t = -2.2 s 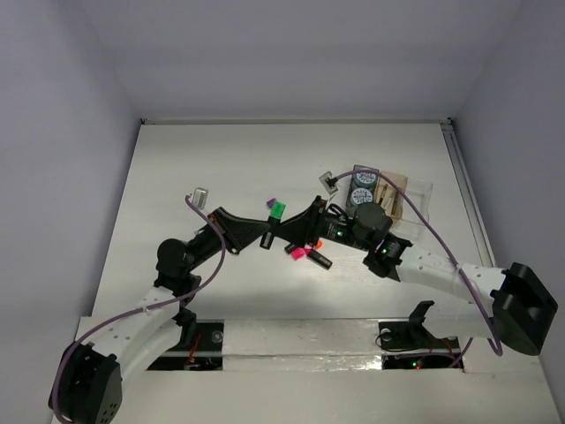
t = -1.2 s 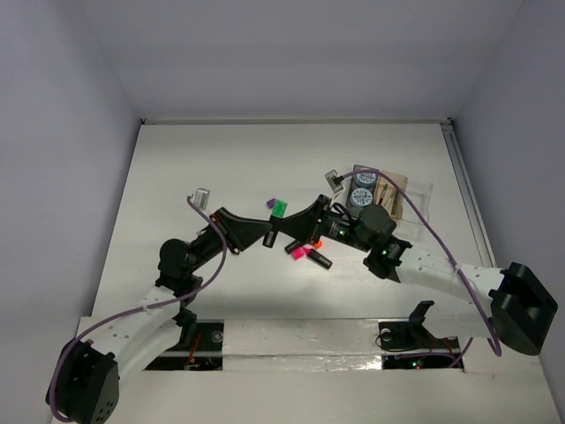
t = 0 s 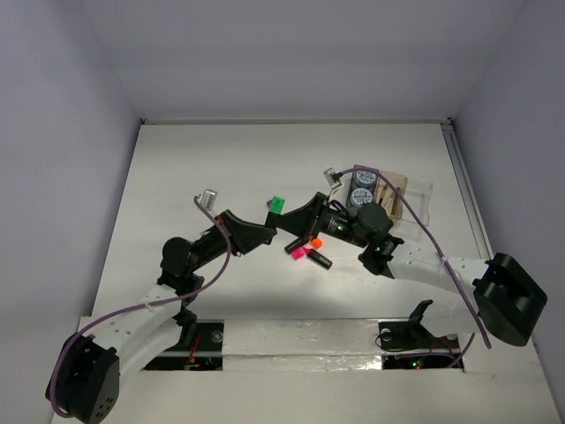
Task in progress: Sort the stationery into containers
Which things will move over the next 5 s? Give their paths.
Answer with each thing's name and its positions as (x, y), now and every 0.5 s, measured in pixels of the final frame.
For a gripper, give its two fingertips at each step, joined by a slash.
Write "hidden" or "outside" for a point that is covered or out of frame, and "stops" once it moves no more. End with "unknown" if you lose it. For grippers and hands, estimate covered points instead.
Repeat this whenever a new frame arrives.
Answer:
robot's right gripper: (272, 219)/(273, 218) (275, 222)/(278, 219) (287, 215)/(296, 208) (276, 205)/(282, 201) (276, 204)/(277, 204) (277, 209)/(278, 208) (277, 209)/(277, 208) (277, 211)/(277, 209) (276, 209)/(276, 208) (271, 212)/(272, 210) (271, 218)/(272, 216)

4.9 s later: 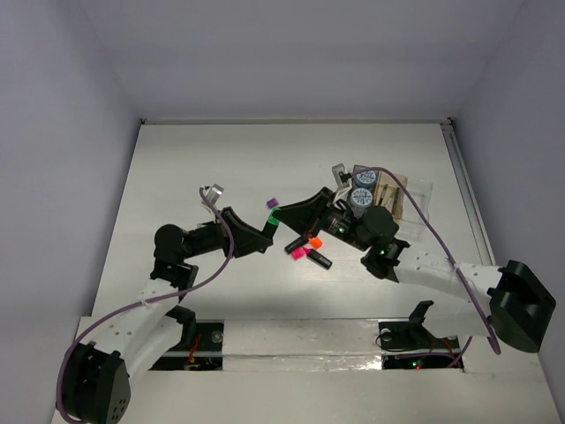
green-capped black highlighter: (269, 230) (266, 230) (264, 231) (262, 233) (260, 238) (260, 227) (255, 208) (262, 215) (268, 221) (271, 223) (272, 224)
robot's left gripper: (271, 235)/(271, 237) (270, 236)/(270, 238) (268, 238)/(267, 240) (267, 240)/(267, 242) (265, 239)/(265, 241) (265, 235)/(265, 237) (256, 201)/(257, 203) (266, 215)/(267, 217) (274, 220)/(274, 222) (276, 221)/(276, 222) (278, 223)/(278, 225)
robot's right gripper: (272, 217)/(273, 216) (265, 218)/(266, 217) (265, 223)/(266, 221) (261, 225)/(262, 224) (265, 234)/(266, 233) (267, 233)/(269, 232) (266, 280)/(275, 271) (275, 228)/(288, 216) (267, 221)/(279, 209) (267, 218)/(273, 211) (272, 208)/(275, 205)

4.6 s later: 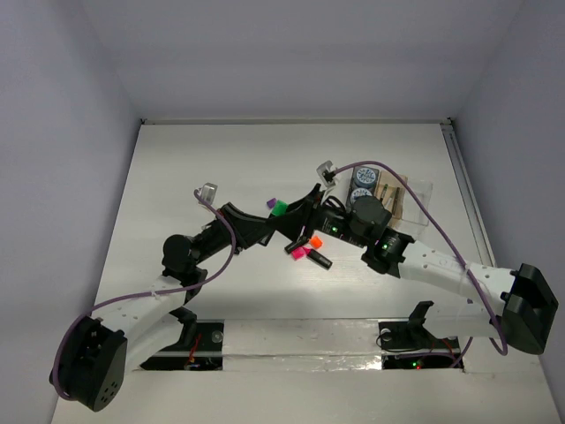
green-capped black highlighter: (272, 223) (273, 224) (273, 224) (291, 209) (347, 200) (422, 203) hidden hidden (413, 210) stops
robot's left gripper: (277, 221)/(277, 223) (278, 223)/(278, 225) (279, 223)/(279, 225) (275, 217)/(277, 230) (266, 222)/(274, 236) (271, 235)/(280, 246) (277, 243)/(283, 247) (286, 253)/(287, 253) (289, 255)/(290, 256) (284, 254)/(286, 254) (281, 252)/(283, 253)
robot's right gripper: (267, 218)/(274, 210) (271, 208)/(274, 205) (270, 210)/(272, 208) (284, 198)/(287, 196) (376, 160)/(380, 162) (426, 194)/(430, 196) (416, 197)/(431, 201) (380, 183)/(380, 183) (320, 257)/(332, 255) (315, 257)/(327, 254) (311, 255)/(317, 253)

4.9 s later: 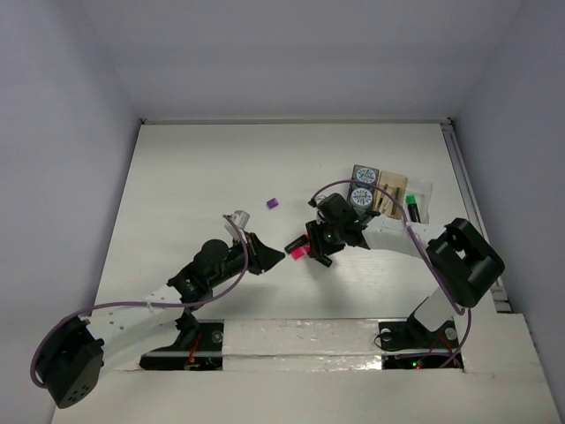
pink-tipped black highlighter: (319, 256) (320, 259) (322, 263) (312, 256) (298, 247) (290, 241) (287, 243) (286, 241) (281, 240) stops
robot's left gripper: (282, 253)/(284, 254) (280, 253)/(282, 253) (281, 254)/(284, 255) (284, 259)/(289, 261) (283, 255)/(291, 257) (288, 246)/(295, 248) (291, 247)/(295, 248) (291, 246)/(293, 247) (285, 245)/(287, 245) stops
robot's right gripper: (311, 256)/(320, 252) (310, 260)/(321, 256) (315, 262)/(322, 260) (303, 242)/(309, 242) (289, 236)/(294, 237) (286, 239)/(291, 240) (283, 240)/(287, 240) (281, 239)/(289, 239) (305, 238)/(305, 238) (297, 255)/(308, 256) (290, 254)/(300, 255)

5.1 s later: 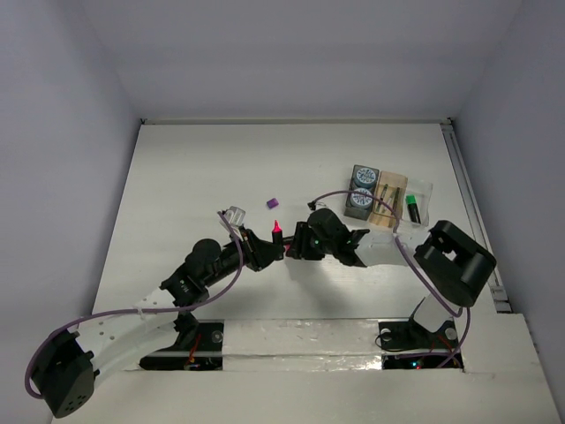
pink-tipped black highlighter: (277, 241) (267, 232) (258, 223) (256, 222) (256, 223) (256, 224) (258, 225) (261, 229) (266, 239) (271, 252) (276, 261)
pink highlighter cap: (290, 249) (285, 248) (285, 248) (286, 250) (288, 253) (287, 254) (288, 257) (294, 259) (298, 258) (303, 255) (306, 257)
robot's left gripper: (281, 246)/(283, 247) (271, 236)/(274, 238) (262, 226)/(265, 228) (260, 227)/(263, 228) (261, 227)/(264, 229) (262, 228)/(265, 229) (263, 228)/(266, 230) (264, 229)/(267, 231) (270, 244)/(273, 245) (276, 256)/(279, 257) (280, 267)/(282, 267)
robot's right gripper: (287, 253)/(297, 253) (285, 249)/(285, 249) (268, 247)/(273, 241) (276, 251)/(281, 244) (282, 257)/(288, 250) (282, 257)/(289, 249) (279, 256)/(283, 251) (288, 257)/(292, 255) (296, 247)/(299, 247) (303, 247)/(306, 247) (306, 249)/(309, 249)

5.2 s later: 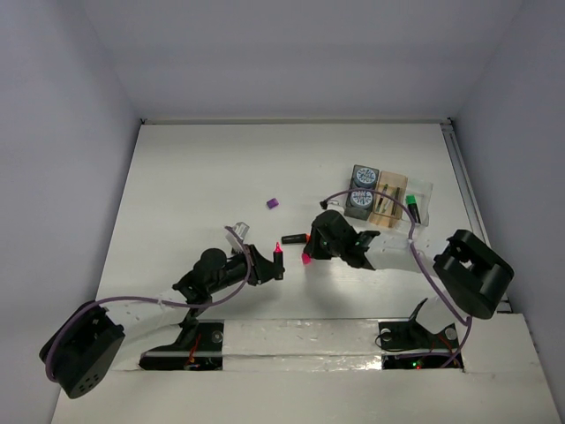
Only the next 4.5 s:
pink-tipped black highlighter: (278, 262) (282, 254) (282, 251) (284, 253) (286, 255) (285, 255) (283, 254) stops
pink highlighter cap: (306, 258) (297, 248) (296, 229) (292, 213) (286, 214) (282, 218) (279, 221) stops
robot's left gripper: (281, 267)/(283, 267) (287, 258)/(288, 259) (287, 254)/(288, 255) (290, 259)/(291, 260) (292, 261)/(292, 262) (291, 260)/(291, 261) stops
robot's right gripper: (306, 250)/(308, 250) (297, 239)/(299, 239) (300, 217)/(301, 217) (296, 202)/(297, 202) (288, 204)/(289, 204) (283, 208)/(284, 208) stops

